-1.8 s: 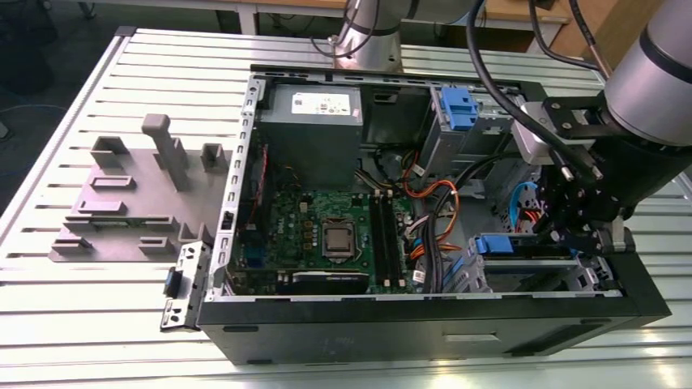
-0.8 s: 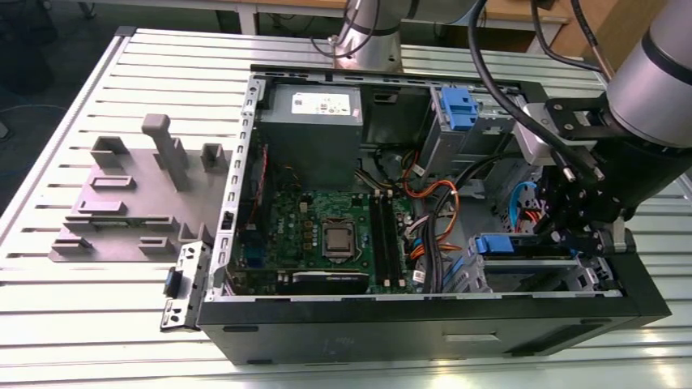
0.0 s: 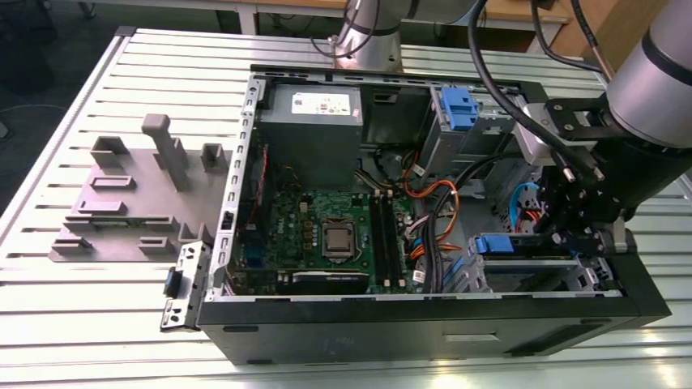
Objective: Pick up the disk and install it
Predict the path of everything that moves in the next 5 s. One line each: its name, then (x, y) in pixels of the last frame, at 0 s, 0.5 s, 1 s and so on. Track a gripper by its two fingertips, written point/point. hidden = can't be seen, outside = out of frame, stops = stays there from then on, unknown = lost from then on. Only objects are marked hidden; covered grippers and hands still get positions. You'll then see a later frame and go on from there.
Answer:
gripper: (545, 235)/(547, 242) (544, 232)/(549, 245) (547, 229)/(551, 241) (548, 227)/(553, 240) (550, 233)/(550, 234) (550, 233)/(550, 233) (550, 233)/(550, 233) (550, 233)/(550, 233) (544, 233)/(545, 233) (540, 233)/(541, 234) (546, 227)/(546, 228)

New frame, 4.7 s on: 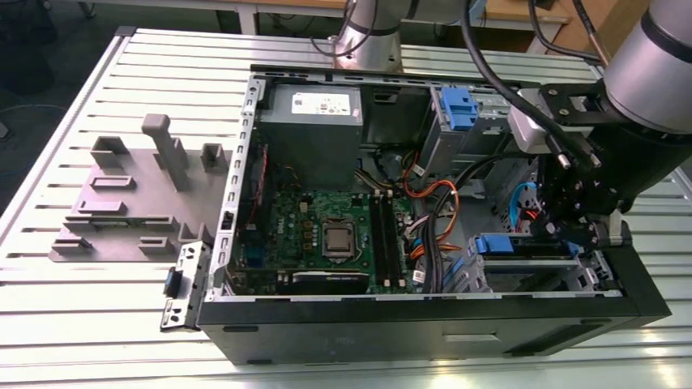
gripper: (541, 232)/(542, 233) (548, 224)/(548, 224) (549, 216)/(550, 216) (548, 206)/(548, 207) (549, 199)/(549, 199) (548, 194)/(548, 194) (544, 187)/(545, 187) (541, 185)/(541, 185) (540, 186)/(540, 187) (537, 183)/(542, 194) (537, 188)/(542, 199)

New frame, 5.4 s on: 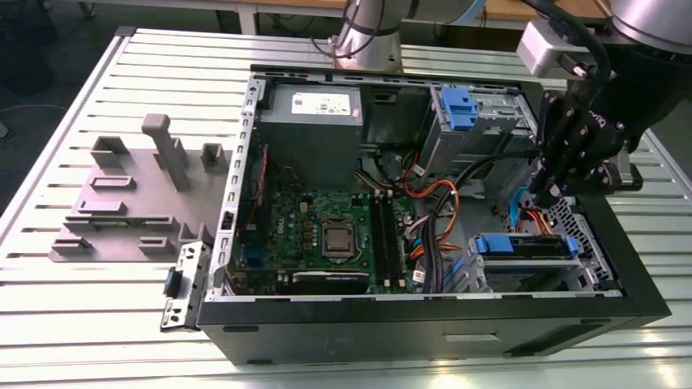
gripper: (539, 193)/(544, 204) (539, 201)/(541, 206) (538, 204)/(540, 209) (533, 208)/(535, 212) (531, 210)/(533, 215) (531, 211)/(533, 216) (529, 213)/(531, 218) (528, 217)/(530, 221) (527, 217)/(529, 222) (528, 220)/(530, 225) (529, 225)/(530, 230)

